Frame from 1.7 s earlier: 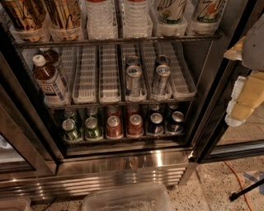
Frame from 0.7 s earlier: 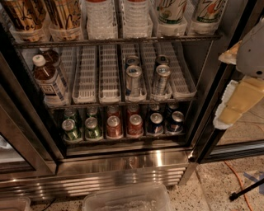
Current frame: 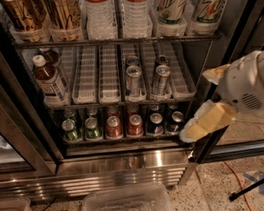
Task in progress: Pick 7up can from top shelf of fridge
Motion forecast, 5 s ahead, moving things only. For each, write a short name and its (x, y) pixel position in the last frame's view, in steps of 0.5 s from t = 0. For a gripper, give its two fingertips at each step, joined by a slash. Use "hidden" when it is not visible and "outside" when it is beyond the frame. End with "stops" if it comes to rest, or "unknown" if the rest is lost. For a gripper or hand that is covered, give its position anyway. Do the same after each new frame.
robot gripper with yellow fingers: (183, 138)/(203, 74) (165, 140)/(196, 78) (157, 136)/(194, 75) (151, 132)/(194, 74) (147, 126)/(197, 73) (145, 117)/(203, 69) (146, 110)/(209, 69) (145, 108)/(212, 68) (145, 106)/(213, 66) (148, 100)/(218, 64) (156, 88)/(226, 58)

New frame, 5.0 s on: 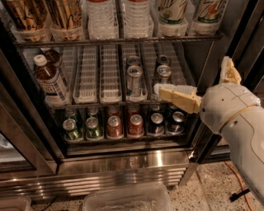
robot gripper with yellow fingers: (156, 88)/(226, 58) (159, 82)/(229, 53) (163, 76)/(233, 48) (166, 70)/(234, 43) (172, 59)/(241, 33) (174, 56)/(244, 30) (178, 50)/(245, 27) (183, 44)/(242, 23) (189, 37)/(233, 21) (188, 33)/(231, 17) (188, 30)/(229, 14)

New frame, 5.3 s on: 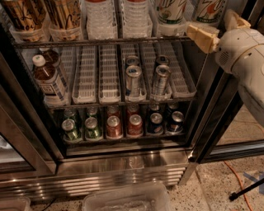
robot gripper with yellow fingers: (187, 27)/(229, 11) (188, 22)/(229, 8) (189, 20)/(228, 6) (188, 19)/(227, 6) (188, 18)/(228, 5) (192, 12)/(228, 2) (192, 14)/(228, 4) (189, 13)/(224, 3) (186, 11)/(221, 3) (190, 8)/(221, 2) (191, 7)/(221, 2)

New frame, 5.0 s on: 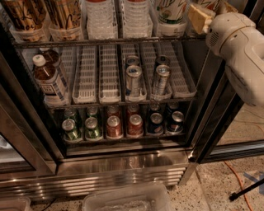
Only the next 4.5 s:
white and green 7up can: (205, 9) (207, 7) (214, 1) (206, 8) (199, 14) (197, 17) (196, 20) (164, 35) (161, 42) (158, 42)
robot gripper with yellow fingers: (191, 7)/(221, 2) (193, 5)/(223, 1) (200, 0)/(230, 0) (190, 6)/(224, 2) (181, 12)/(218, 4) (178, 18)/(215, 8) (176, 23)/(213, 12) (148, 50)/(178, 26) (145, 58)/(174, 32) (141, 59)/(170, 33)

